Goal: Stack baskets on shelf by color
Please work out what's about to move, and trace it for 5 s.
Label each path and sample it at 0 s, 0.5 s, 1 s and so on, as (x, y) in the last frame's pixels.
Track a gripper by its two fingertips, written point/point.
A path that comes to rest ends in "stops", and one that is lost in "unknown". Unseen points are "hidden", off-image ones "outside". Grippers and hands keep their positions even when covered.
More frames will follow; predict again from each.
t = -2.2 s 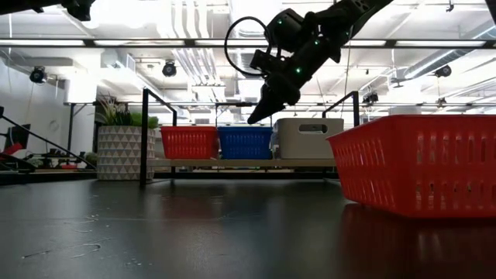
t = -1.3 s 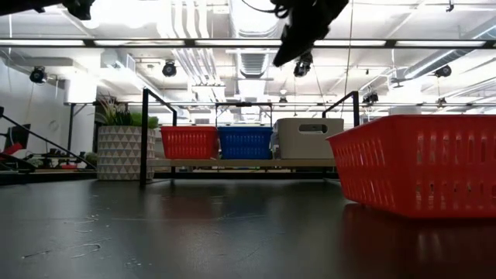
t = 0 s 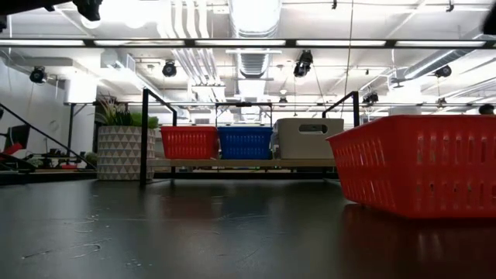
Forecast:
gray plastic bin with handle slots: hidden hidden hidden hidden (479, 107) (449, 65) (355, 28) (316, 47) (304, 72) (307, 85) (309, 98)
right gripper: outside outside outside outside outside outside outside outside (295, 60)/(299, 60) (298, 76)/(302, 75) (302, 91)/(305, 90)

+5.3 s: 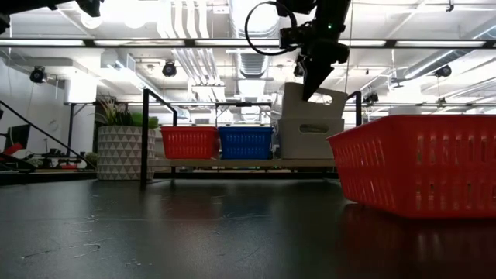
gray plastic bin with handle slots: (311, 105) (312, 106) (312, 114) (312, 128) stops
left gripper: outside outside outside outside outside outside outside outside (177, 9)/(172, 1) (192, 20)/(190, 10) (210, 33)/(213, 21)
right gripper: (304, 101)/(307, 99) (304, 100)/(307, 99) (303, 99)/(306, 99) (302, 99)/(305, 101) (298, 102)/(302, 103) (295, 105)/(298, 106) (297, 90)/(300, 92) (303, 63)/(306, 66) (308, 36)/(312, 41) (313, 27)/(316, 32) (317, 22)/(319, 27)

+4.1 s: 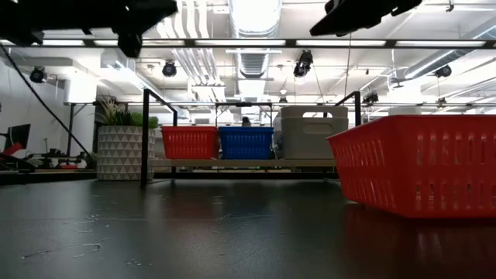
blue slotted basket: hidden hidden hidden hidden hidden hidden hidden hidden (1, 37) (96, 43) (152, 63)
left gripper: (177, 9)/(172, 1) (196, 22)/(195, 12) (210, 33)/(213, 21) outside outside outside outside outside outside outside outside
right gripper: (309, 31)/(313, 36) (314, 26)/(317, 31) (318, 23)/(320, 28) (321, 28)/(324, 33) (322, 30)/(325, 35) (323, 32)/(325, 37) (323, 33)/(325, 38) (324, 37)/(327, 43) (326, 40)/(328, 45) (333, 42)/(336, 47) (337, 44)/(340, 48)

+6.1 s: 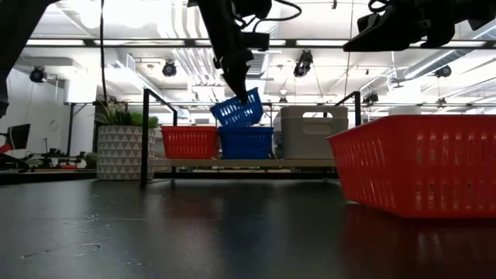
blue slotted basket: (238, 111) (239, 111) (240, 110) (242, 114) (245, 122) (246, 129) (245, 134) (243, 139) stops
left gripper: (243, 102)/(246, 105) (246, 102)/(248, 105) (248, 102)/(250, 104) (248, 103)/(251, 103) (253, 94)/(257, 93) (257, 89)/(261, 88) (257, 92)/(261, 90) (258, 95)/(262, 93) (256, 85)/(260, 83) (252, 59)/(256, 55) (233, 57)/(236, 53)
right gripper: (342, 47)/(345, 51) (343, 48)/(346, 53) (343, 50)/(346, 54) (343, 52)/(346, 56) (344, 53)/(347, 58) (345, 55)/(348, 59) (346, 56)/(349, 61) (346, 58)/(350, 63) (348, 61)/(351, 66) (347, 42)/(369, 60) (348, 30)/(373, 55)

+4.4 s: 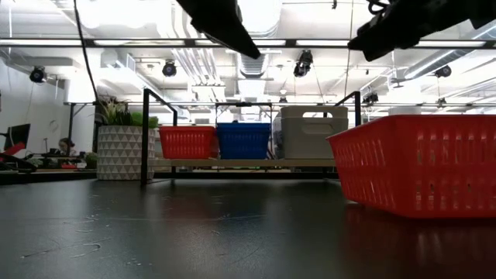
red slotted basket: (425, 165) (425, 165) (425, 165) (425, 165) (416, 164) (402, 163) (366, 164) (314, 166) (304, 167) stops
left gripper: (256, 59)/(260, 55) (236, 58)/(240, 53) (230, 54)/(234, 50) (222, 42)/(226, 37) (216, 35)/(219, 30) (215, 34)/(218, 30) (215, 33)/(218, 29) (216, 32)/(219, 27) (217, 32)/(220, 27) (255, 41)/(261, 39) (302, 51)/(312, 54)
right gripper: (347, 45)/(368, 60) (348, 33)/(372, 56) (363, 76)/(380, 70) (340, 117)/(368, 113) (318, 137)/(345, 139) (298, 141)/(318, 143) (283, 139)/(295, 140) (269, 134)/(275, 133) (294, 94)/(298, 96) (319, 67)/(326, 73) (342, 47)/(352, 55)

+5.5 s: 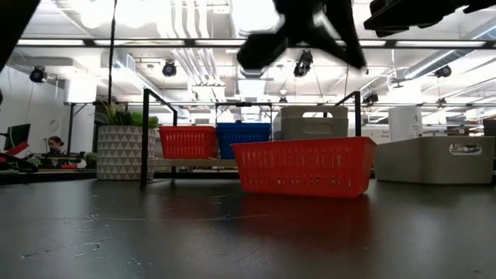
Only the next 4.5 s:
red slotted basket: (304, 167) (304, 167) (304, 167) (304, 167) (305, 162) (295, 125) (237, 43) (202, 76) (196, 96) (196, 109)
left gripper: (350, 62)/(363, 68) (349, 117)/(376, 106) (349, 142)/(383, 132) (352, 150)/(382, 144) (353, 159)/(366, 166) (316, 111)/(323, 114) (232, 36)/(236, 38) (199, 72)/(201, 75) (194, 93)/(196, 95) (194, 106)/(196, 108)
right gripper: (364, 26)/(378, 36) (366, 26)/(379, 36) (366, 26)/(380, 36) (366, 27)/(380, 37) (366, 28)/(381, 38) (366, 28)/(380, 38) (365, 29)/(380, 40) (358, 36)/(365, 42) (357, 42)/(361, 47) (357, 48)/(360, 53)

